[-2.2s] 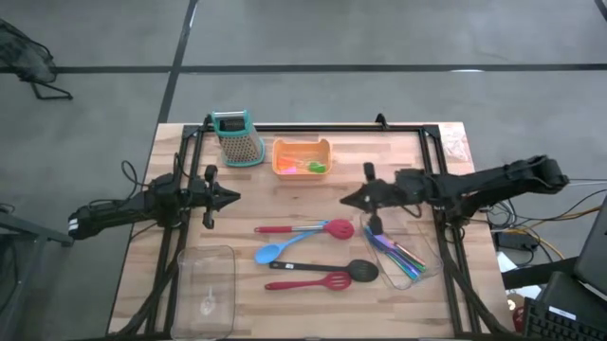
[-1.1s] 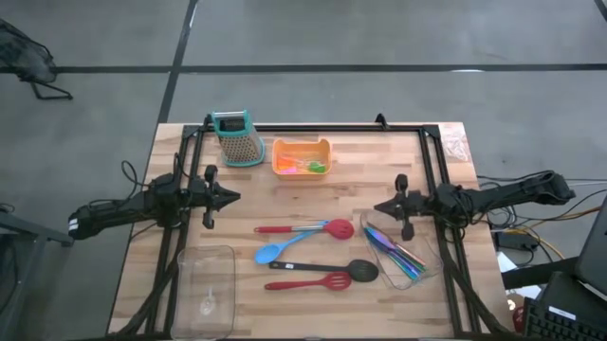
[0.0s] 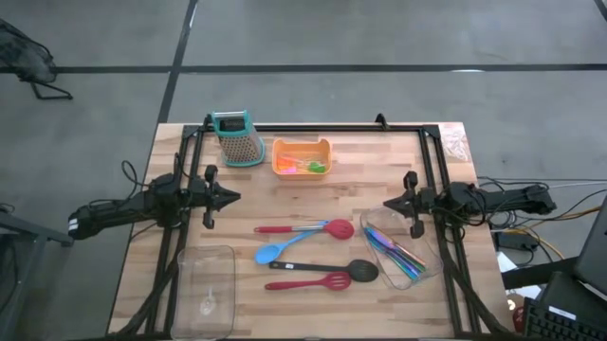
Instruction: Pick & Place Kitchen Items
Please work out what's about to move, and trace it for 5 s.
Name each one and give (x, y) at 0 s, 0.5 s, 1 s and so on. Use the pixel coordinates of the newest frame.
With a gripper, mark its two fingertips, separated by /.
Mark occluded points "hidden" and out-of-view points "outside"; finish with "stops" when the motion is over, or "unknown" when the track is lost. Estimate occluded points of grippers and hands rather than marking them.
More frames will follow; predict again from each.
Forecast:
robot's left gripper: (239, 195)/(239, 197) (239, 195)/(239, 197) (239, 195)/(239, 197) (227, 166)/(227, 168) (247, 168)/(247, 169) (273, 154)/(273, 156) (308, 169)/(309, 170) (315, 175)/(315, 176) (315, 174)/(315, 176) (309, 176)/(312, 185) (314, 210)/(315, 220)

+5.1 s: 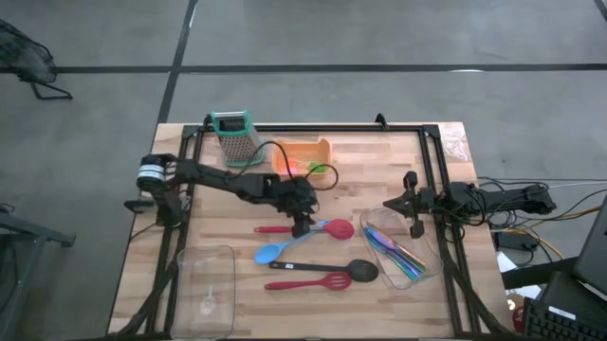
red slotted spoon with metal shaft: (307, 228) (307, 228) (308, 227) (308, 225) (309, 224) (309, 223) (309, 223) (310, 222) (311, 219) (288, 221) (244, 256)
robot's left gripper: (316, 212)/(317, 222) (322, 217)/(323, 227) (320, 220)/(321, 229) (322, 222)/(322, 224) (322, 221)/(323, 223) (323, 220)/(323, 222) (322, 220)/(323, 222) (323, 220)/(323, 222) (323, 212)/(324, 215) (296, 215)/(297, 217) (253, 247)/(254, 251)

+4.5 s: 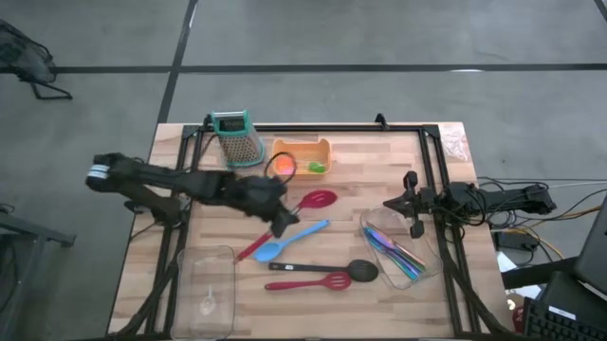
red slotted spoon with metal shaft: (288, 221) (244, 256) (234, 260) (225, 265) (219, 270) stops
robot's left gripper: (296, 215)/(297, 217) (253, 247)/(254, 251) (245, 267)/(247, 270) (233, 272)/(235, 275) (217, 269)/(222, 271) (213, 267)/(220, 271) (208, 261)/(220, 268) (224, 247)/(235, 255) (247, 223)/(258, 233) (275, 199)/(286, 210) (277, 197)/(288, 207)

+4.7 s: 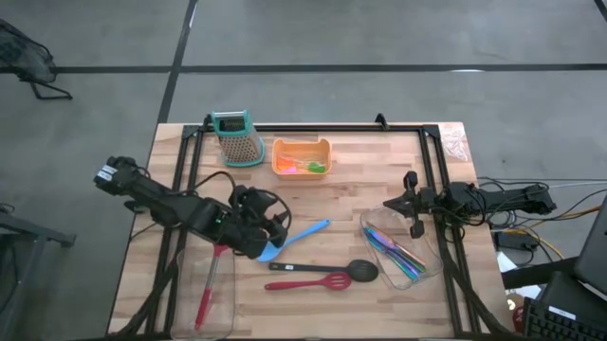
blue spoon: (288, 242) (288, 242) (288, 242) (288, 242) (288, 242) (289, 241) (289, 239) (292, 237) (282, 244) (248, 262) (223, 274)
robot's left gripper: (276, 198)/(287, 209) (277, 197)/(288, 207) (282, 207)/(292, 217) (298, 226)/(307, 237) (306, 235)/(314, 247) (297, 227)/(304, 239) (297, 231)/(302, 240) (304, 233)/(305, 235) (294, 236)/(295, 238) (240, 262)/(243, 264) (217, 271)/(221, 273)

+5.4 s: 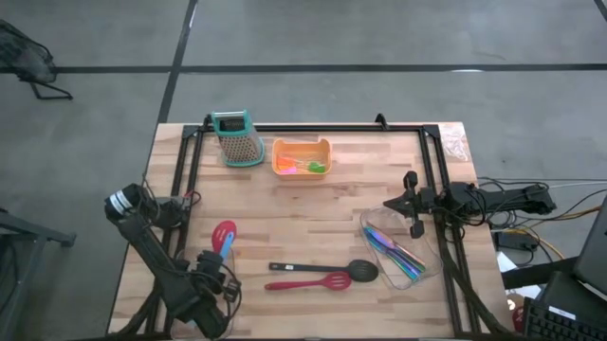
robot's left gripper: (216, 276)/(220, 277) (214, 274)/(225, 280) (250, 253)/(259, 261) (308, 250)/(313, 264) (320, 255)/(325, 268) (321, 256)/(326, 269) (321, 256)/(326, 268) (321, 256)/(326, 268) (327, 263)/(332, 276) (325, 280)/(328, 292) (318, 278)/(321, 290)

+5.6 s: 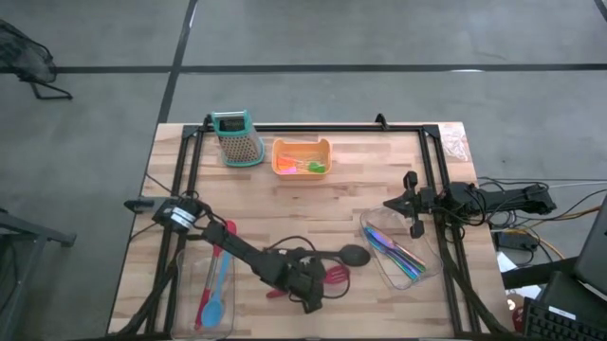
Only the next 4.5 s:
red silicone slotted spoon: (312, 281) (286, 280) (260, 279) (223, 279) (210, 282) (215, 285) stops
robot's left gripper: (320, 280)/(321, 282) (323, 277)/(324, 280) (277, 275)/(279, 277) (227, 272)/(229, 274) (211, 276)/(214, 278) (212, 275)/(222, 280) (231, 262)/(239, 270) (283, 239)/(290, 250) (322, 235)/(327, 246) (341, 241)/(344, 253)

